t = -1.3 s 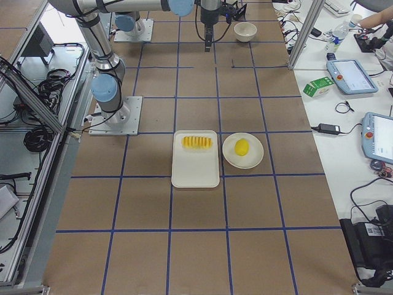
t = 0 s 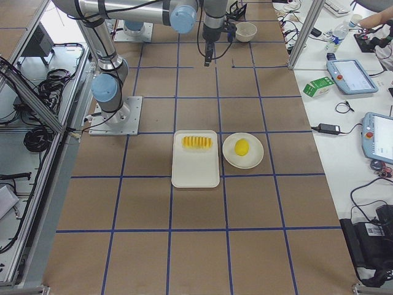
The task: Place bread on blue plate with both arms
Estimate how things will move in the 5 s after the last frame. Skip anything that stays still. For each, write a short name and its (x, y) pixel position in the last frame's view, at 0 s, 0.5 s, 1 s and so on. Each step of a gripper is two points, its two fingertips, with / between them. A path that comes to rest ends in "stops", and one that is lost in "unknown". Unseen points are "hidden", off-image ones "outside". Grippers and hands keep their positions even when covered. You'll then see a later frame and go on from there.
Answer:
ridged yellow bread: (197, 142) (197, 142) (197, 142) (197, 142) (197, 142) (197, 142) (197, 137) (197, 131) (202, 123) (208, 115) (215, 100)
right gripper: (207, 66)/(207, 63) (206, 96)/(206, 92) (205, 127)/(205, 122) (204, 141)/(204, 136) (203, 149)/(203, 144) (200, 148)/(201, 141) (200, 141)/(201, 135) (201, 134)/(202, 129) (207, 125)/(208, 121) (214, 117)/(214, 112) (221, 102)/(221, 97)

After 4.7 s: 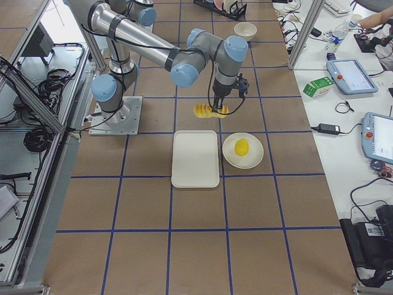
ridged yellow bread: (211, 111) (218, 91) (224, 75) (224, 67) (225, 60) (224, 57) (220, 57) (217, 57) (215, 60) stops
right gripper: (217, 112)/(217, 108) (224, 92)/(225, 87) (229, 76)/(230, 71) (230, 68)/(230, 64) (230, 61)/(230, 57) (228, 58)/(228, 54) (225, 58)/(224, 54) (222, 59)/(221, 55) (221, 61)/(219, 58) (223, 58)/(222, 54) (223, 55)/(222, 52)
left gripper: outside outside (212, 29)/(212, 26) (214, 37)/(214, 34) (216, 45)/(216, 43) (217, 48)/(217, 46) (217, 47)/(217, 44) (217, 43)/(217, 39) (217, 32)/(217, 29) outside outside

